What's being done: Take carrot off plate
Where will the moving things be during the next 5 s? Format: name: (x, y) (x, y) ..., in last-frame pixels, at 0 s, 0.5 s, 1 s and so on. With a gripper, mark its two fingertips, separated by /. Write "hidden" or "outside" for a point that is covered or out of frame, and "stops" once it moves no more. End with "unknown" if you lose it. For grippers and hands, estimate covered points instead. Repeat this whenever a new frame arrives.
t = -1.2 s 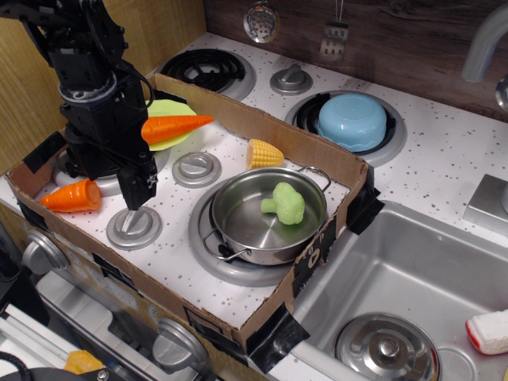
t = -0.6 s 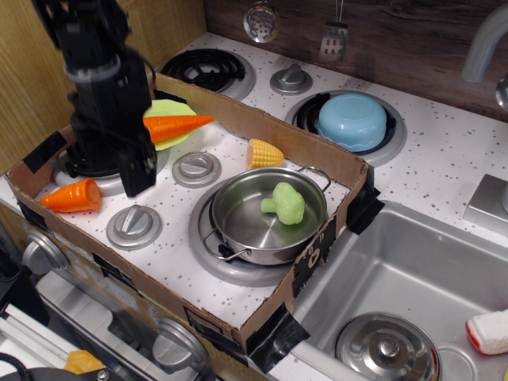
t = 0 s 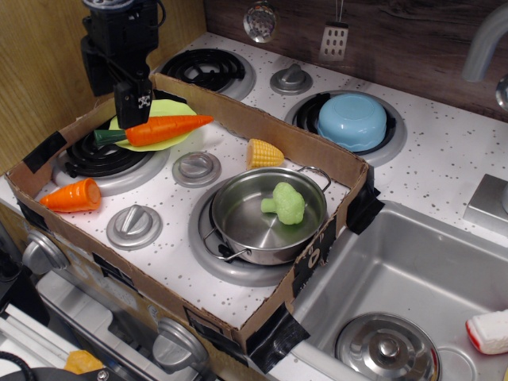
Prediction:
long orange carrot with green stem: (156, 129) (156, 129) (156, 129) (156, 129) (156, 129) (155, 121) (151, 130) (152, 152) (163, 148) (167, 154) (176, 178)
black robot gripper: (131, 127)/(102, 95) (140, 127)/(117, 96) (145, 149)/(125, 119) (145, 158)/(129, 131) (145, 157)/(131, 135) (146, 151)/(128, 130) (149, 164)/(120, 145) (154, 189)/(122, 171) (154, 183)/(135, 162) (149, 184)/(142, 161) (154, 205)/(149, 180)

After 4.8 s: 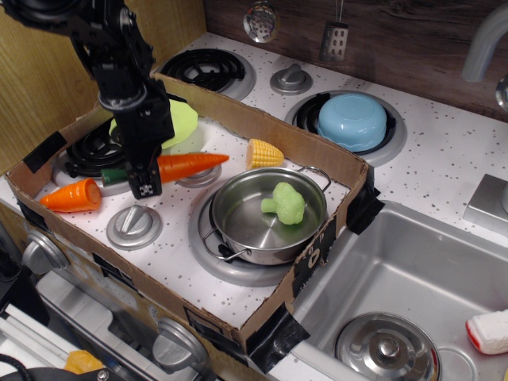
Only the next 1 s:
long orange carrot with green stem: (167, 169) (176, 183) (176, 188)
black robot gripper: (147, 197)/(143, 172) (156, 209)/(150, 182) (156, 195)/(148, 165)

